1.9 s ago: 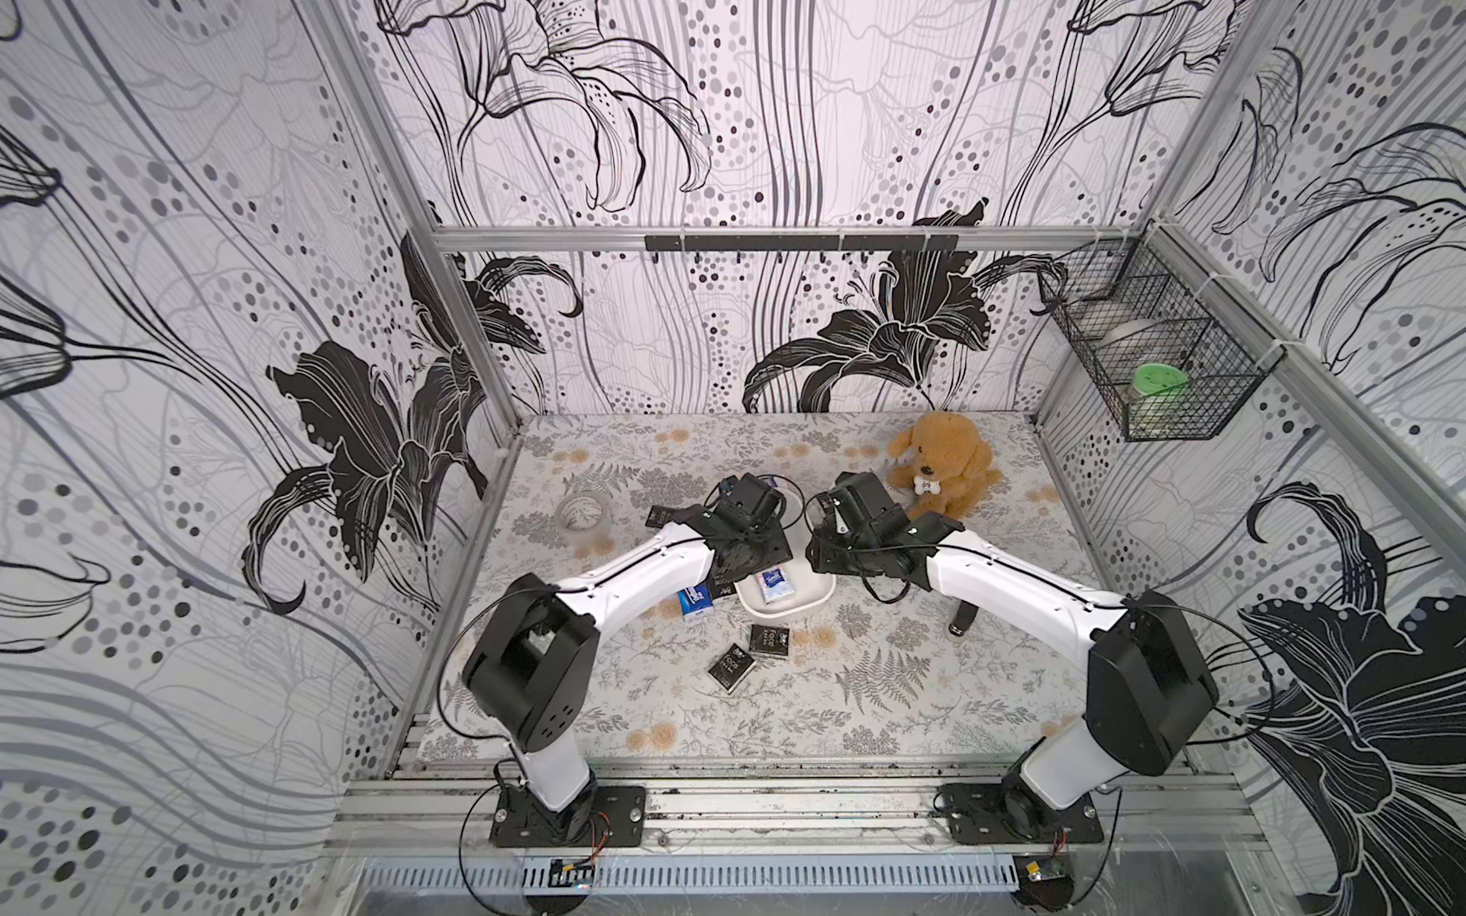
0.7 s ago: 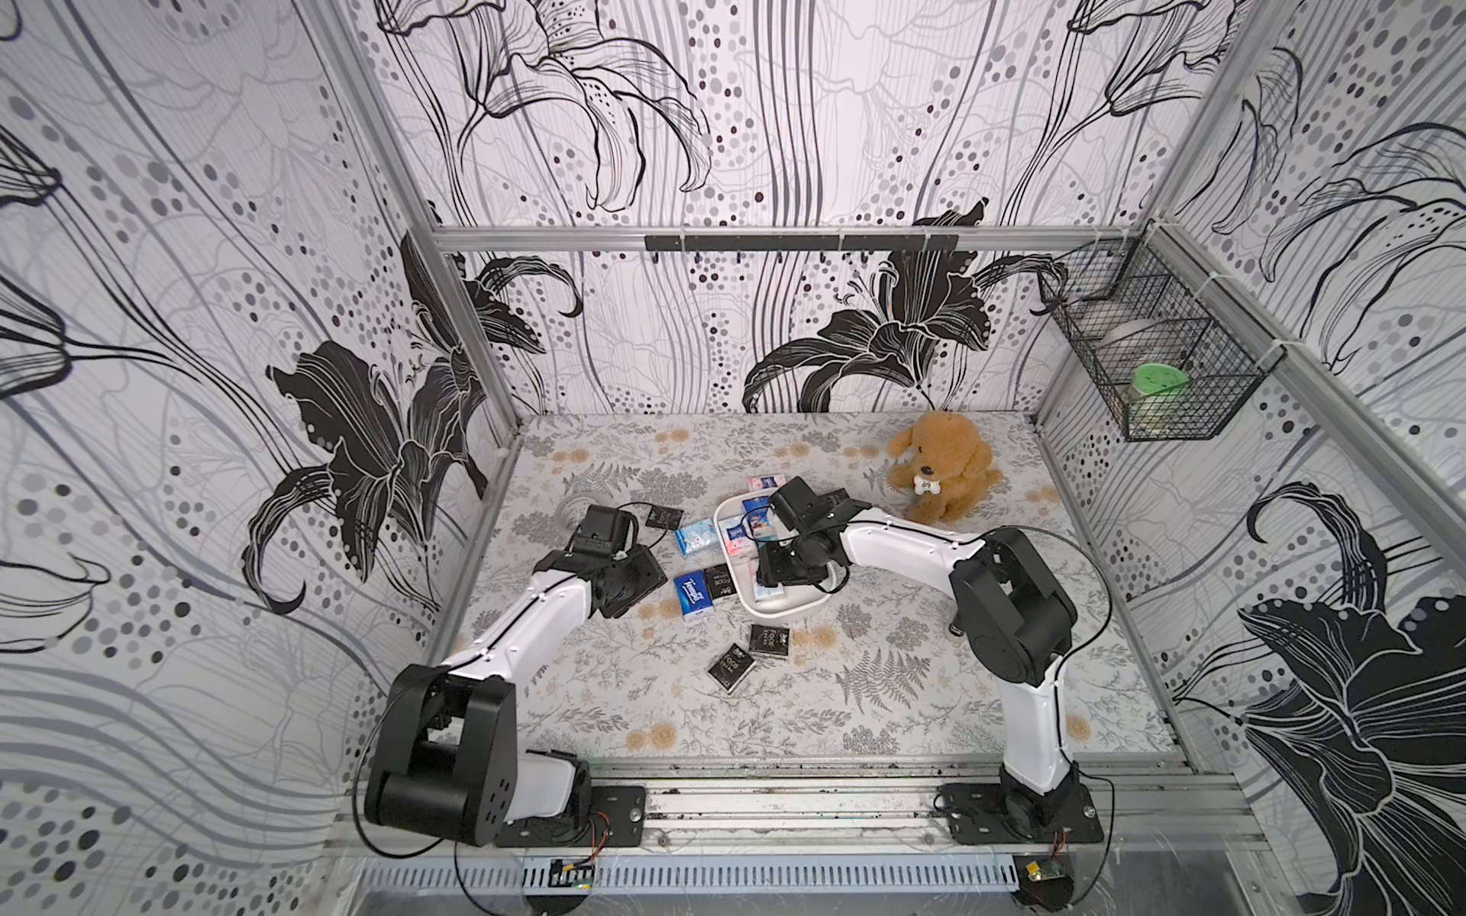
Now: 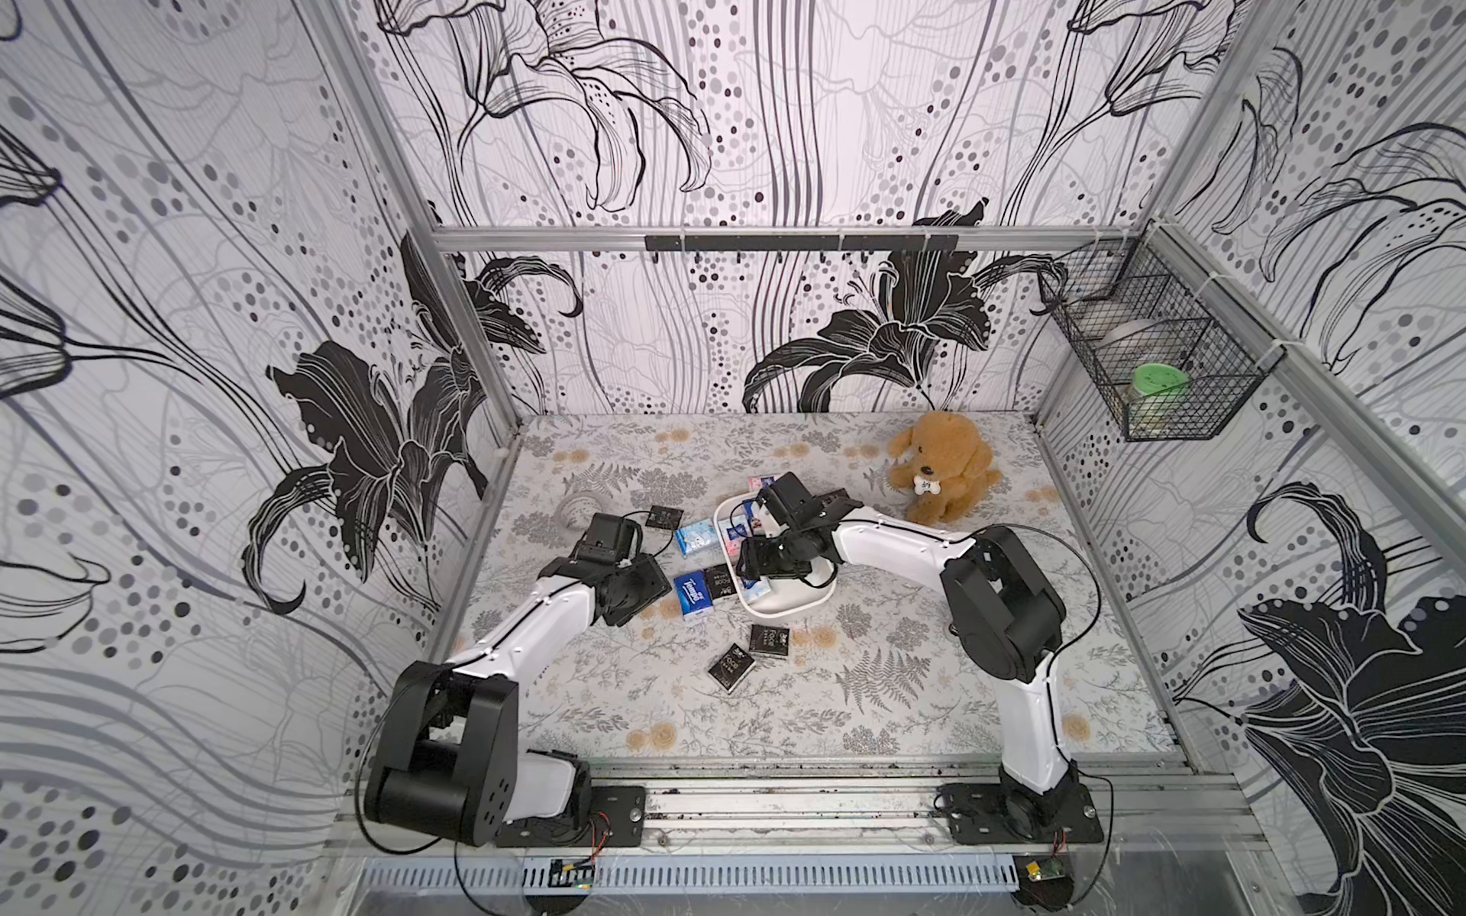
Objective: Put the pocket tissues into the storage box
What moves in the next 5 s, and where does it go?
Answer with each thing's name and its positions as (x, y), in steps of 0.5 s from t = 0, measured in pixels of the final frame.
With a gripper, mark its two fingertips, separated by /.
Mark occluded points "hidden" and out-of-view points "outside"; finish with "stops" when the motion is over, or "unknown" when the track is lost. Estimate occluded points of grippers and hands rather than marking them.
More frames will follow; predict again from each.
dark blue tissue pack: (694, 593) (694, 595) (695, 595) (701, 591) (724, 580) (747, 569) stops
robot's left gripper: (642, 602)/(668, 583) (668, 597)/(698, 582) (675, 600)/(705, 587) (686, 592)/(702, 585) (679, 576)/(693, 570) (734, 569)/(748, 563) (747, 579)/(761, 573) (744, 569)/(769, 560) (691, 543)/(717, 529) (636, 561)/(658, 543) (642, 549)/(665, 533)
robot's right gripper: (737, 568)/(766, 566) (754, 554)/(792, 551) (776, 550)/(818, 548) (781, 553)/(823, 550) (782, 553)/(824, 550) (797, 547)/(839, 548) (836, 549)/(877, 557) (829, 555)/(870, 562) (783, 539)/(819, 543) (759, 555)/(791, 558) (736, 556)/(768, 558)

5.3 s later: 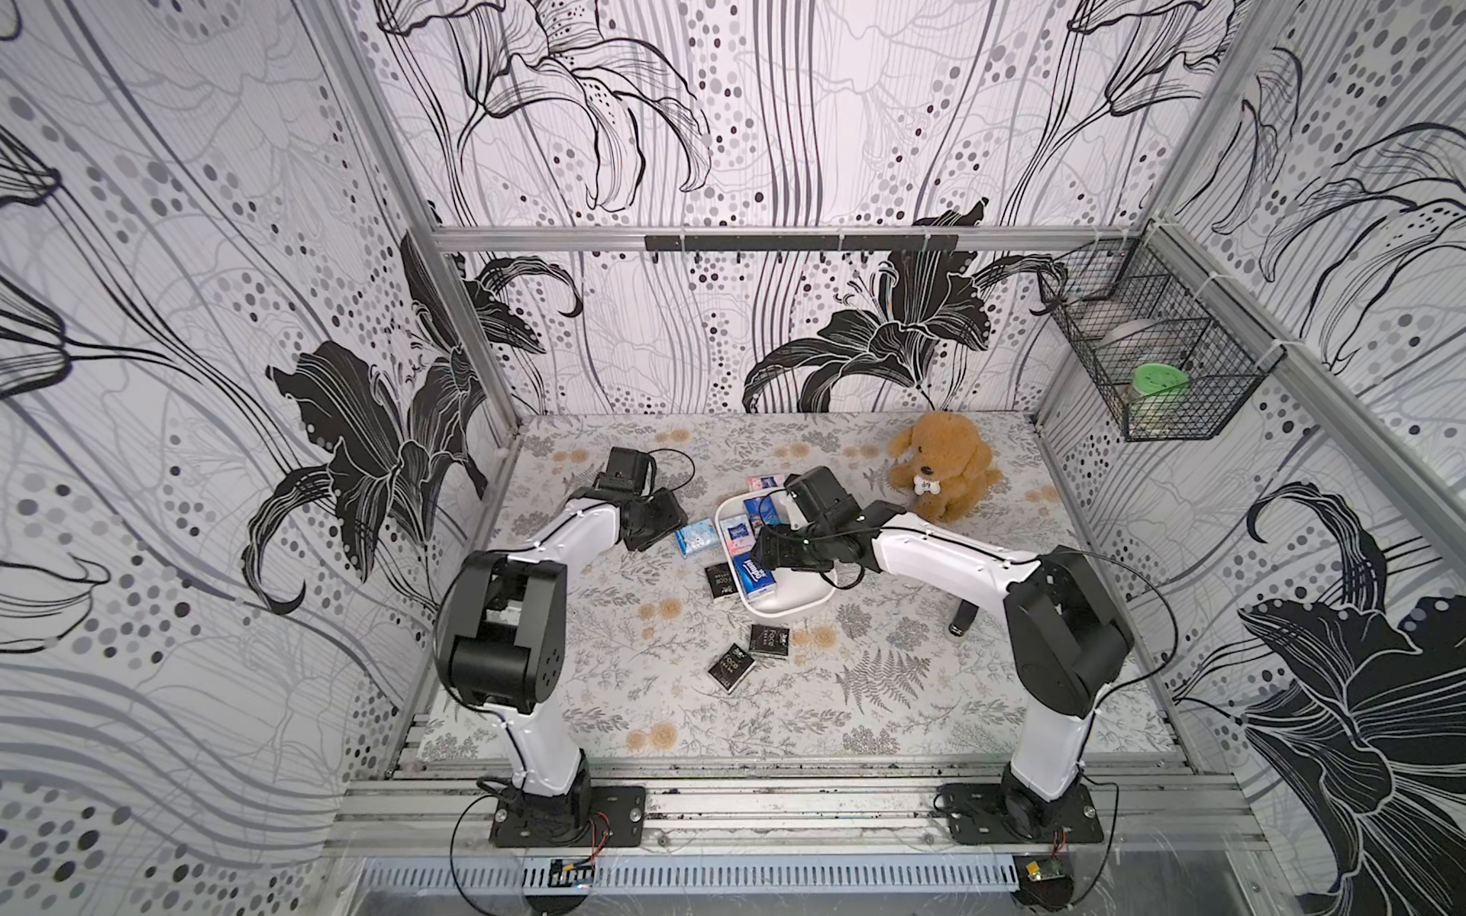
light blue tissue pack: (696, 536) (696, 538) (696, 543) (696, 547) (696, 547) (694, 543) (692, 539) (733, 551) (786, 568) (799, 570) (804, 575)
robot's left gripper: (659, 531)/(682, 517) (676, 519)/(698, 506) (678, 549)/(700, 535) (673, 547)/(706, 534) (670, 542)/(703, 532) (679, 549)/(709, 542) (677, 545)/(699, 539) (679, 531)/(700, 520) (770, 561)/(792, 551) (786, 574)/(809, 565) (779, 566)/(809, 554)
robot's right gripper: (752, 553)/(787, 554) (776, 547)/(812, 549) (781, 554)/(817, 556) (784, 556)/(825, 558) (790, 558)/(831, 559) (794, 557)/(835, 559) (797, 557)/(839, 559) (821, 548)/(864, 555) (867, 556)/(911, 571) stops

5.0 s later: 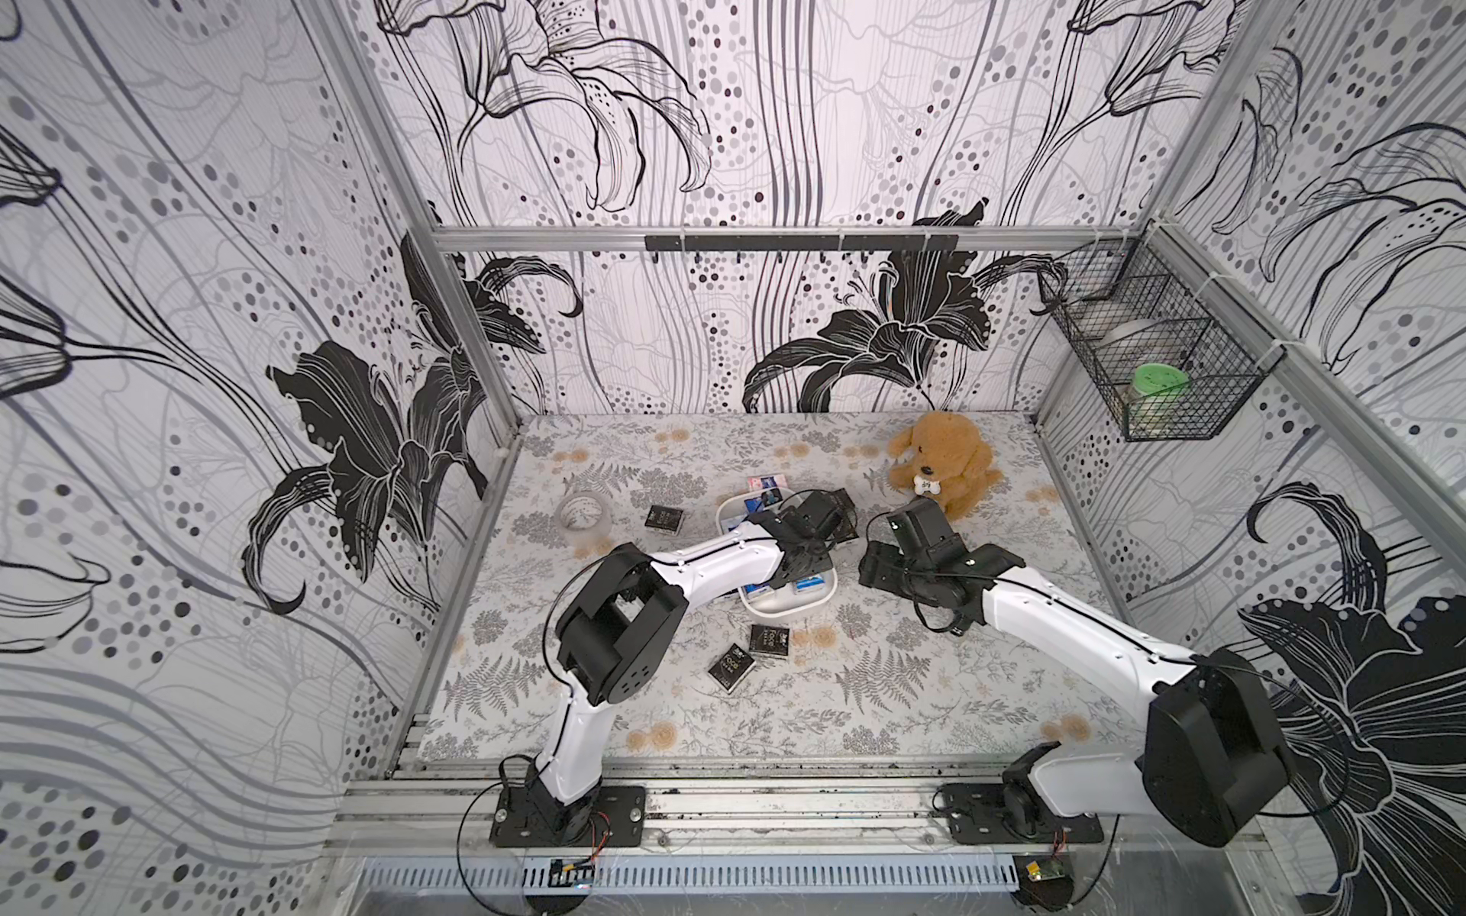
white storage box: (777, 554) (777, 554) (777, 554) (777, 554) (777, 554) (777, 554) (779, 556) (803, 581) (818, 598) stops
dark blue tissue pack: (754, 572) (754, 572) (754, 572) (754, 572) (754, 572) (754, 572) (755, 573) (774, 595) (788, 611) stops
light blue tissue pack: (804, 575) (803, 572) (802, 570) hidden (790, 559) (790, 558) (793, 559) (817, 585) (832, 602) stops
pink tissue pack: hidden (738, 536) (738, 536) (738, 536) (738, 536) (738, 536) (741, 536) (767, 553) (781, 568) stops
blue patterned tissue pack: (765, 520) (765, 520) (765, 520) (765, 520) (765, 519) (765, 518) (769, 519) (797, 539) (811, 554) stops
black tissue pack: (770, 641) (770, 641) (770, 641) (770, 641) (770, 641) (770, 641) (770, 642) (771, 661) (772, 673) stops
robot's left gripper: (779, 566)/(809, 554) (734, 517)/(764, 497) (640, 527)/(667, 503) (629, 541)/(656, 517) (628, 540)/(655, 517) (622, 542)/(650, 518) (619, 546)/(648, 522) (621, 545)/(649, 521) (631, 544)/(658, 521) (638, 551)/(665, 528) (636, 555)/(662, 533)
robot's right gripper: (861, 564)/(903, 576) (831, 541)/(865, 546) (793, 564)/(815, 563) (788, 572)/(808, 570) (779, 566)/(800, 563) (805, 531)/(840, 530) (815, 543)/(820, 543) (843, 574)/(847, 573) (851, 596)/(868, 594) (801, 506)/(847, 505) (754, 479)/(796, 489)

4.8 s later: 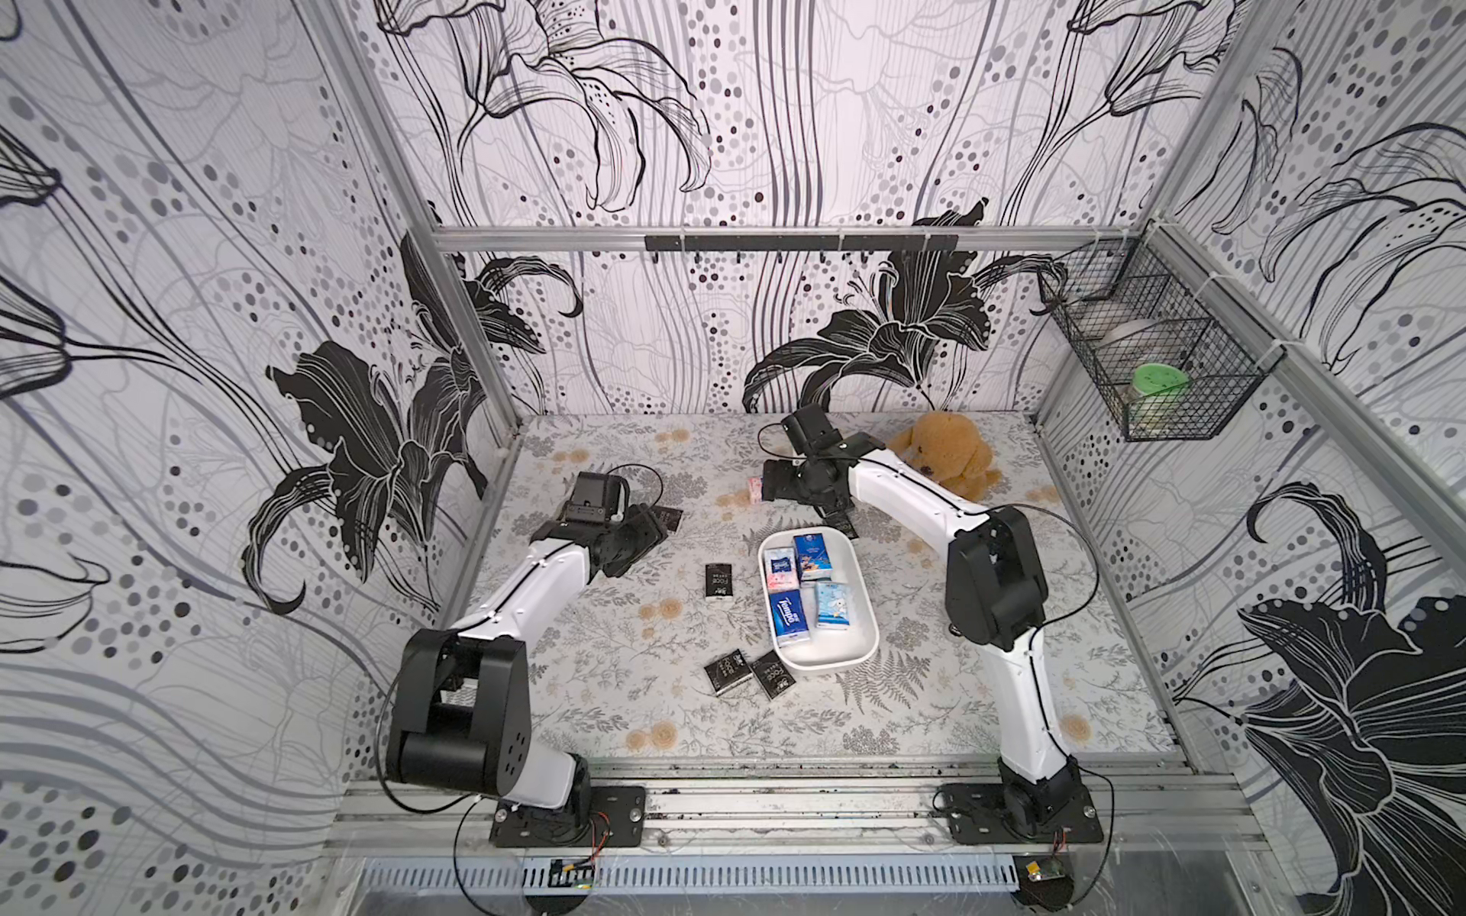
pink tissue pack: (767, 488) hidden (761, 491) (755, 492) (758, 487) (789, 485) (846, 574) (836, 605) stops
robot's left gripper: (637, 550)/(663, 528) (637, 555)/(663, 532) (637, 553)/(663, 531) (635, 553)/(661, 531) (634, 558)/(660, 535) (648, 556)/(673, 534) (682, 561)/(709, 541) stops
robot's right gripper: (763, 483)/(806, 488) (746, 485)/(785, 500) (744, 471)/(781, 488) (752, 469)/(767, 477) (750, 470)/(758, 474) (787, 468)/(797, 469) (850, 577)/(860, 578) (835, 594)/(844, 595) (825, 575)/(853, 577) (834, 583)/(855, 582) (829, 590)/(847, 590)

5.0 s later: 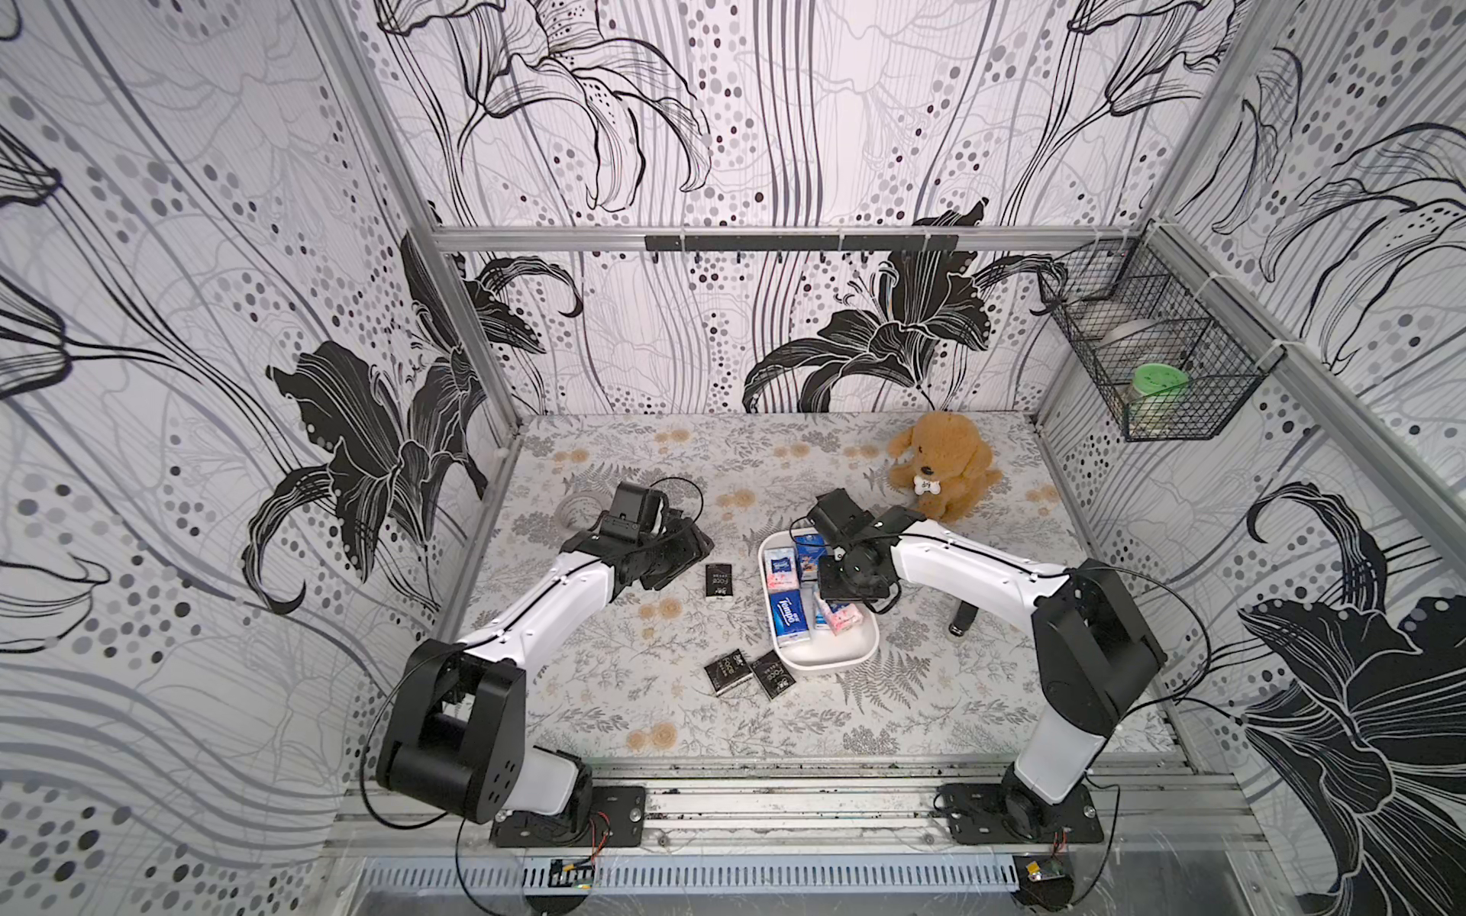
robot's left gripper: (685, 564)/(712, 544) (685, 564)/(712, 545) (683, 565)/(711, 546) (680, 567)/(708, 548) (653, 561)/(681, 541) stops
robot's right gripper: (829, 590)/(847, 590) (826, 583)/(846, 588) (855, 554)/(855, 555) (850, 583)/(850, 583) (842, 605)/(845, 605) (835, 588)/(844, 588) (832, 517)/(871, 524) (814, 478)/(854, 495) (813, 487)/(850, 506) (814, 485)/(845, 502) (821, 481)/(836, 488)

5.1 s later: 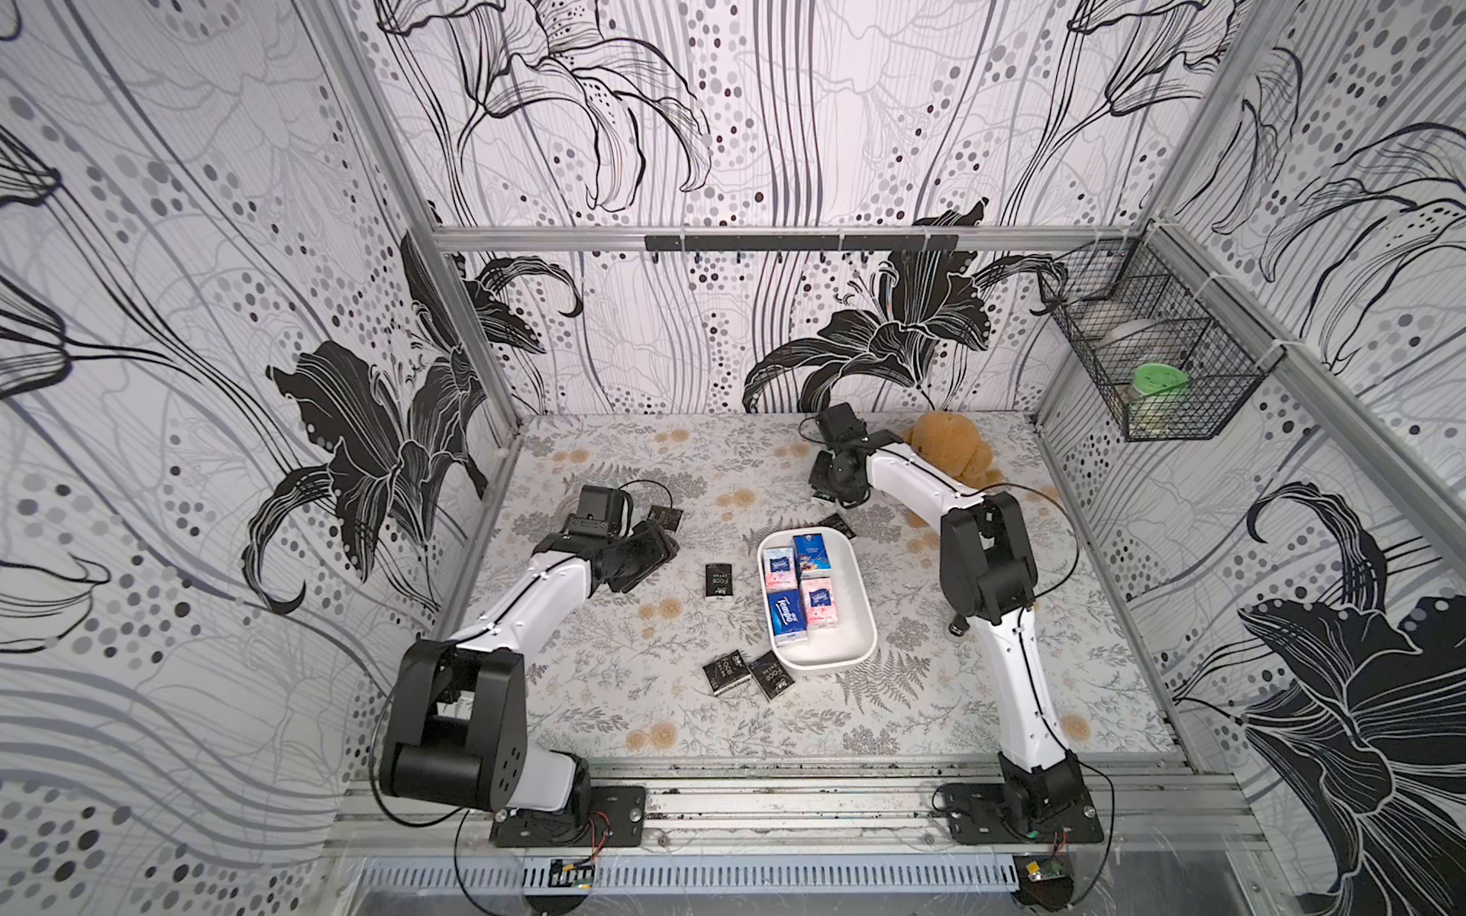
white storage box: (818, 598) (818, 598) (818, 598) (817, 598) (815, 598) (812, 598) (799, 595) (777, 589) stops
dark blue tissue pack: (788, 611) (788, 611) (788, 611) (787, 611) (784, 611) (781, 611) (769, 610) (749, 607) stops
pink tissue pack: (820, 602) (820, 602) (820, 602) (820, 602) (817, 602) (815, 602) (802, 599) (781, 593) stops
pink tissue pack: (781, 568) (781, 568) (781, 568) (781, 568) (778, 568) (776, 568) (762, 566) (738, 563) stops
blue patterned tissue pack: (811, 554) (811, 554) (811, 554) (811, 554) (810, 554) (809, 554) (796, 552) (772, 547) stops
black tissue pack: (827, 483) (833, 480) (835, 516) (836, 546) (835, 554) (834, 561) (822, 562) (797, 554) stops
robot's left gripper: (650, 567)/(677, 546) (667, 568)/(693, 548) (694, 557)/(721, 538) (685, 557)/(713, 538) (678, 556)/(706, 536) (674, 553)/(702, 534) (671, 555)/(699, 535) (665, 554)/(694, 534) (664, 565)/(692, 545) (663, 573)/(691, 553) (651, 574)/(679, 552)
robot's right gripper: (821, 476)/(836, 482) (835, 451)/(853, 454) (835, 541)/(853, 543) (821, 550)/(842, 552) (828, 535)/(861, 538) (849, 585)/(871, 585) (832, 593)/(839, 592) (801, 562)/(830, 559) (817, 521)/(860, 514) (814, 528)/(854, 514) (827, 534)/(846, 527)

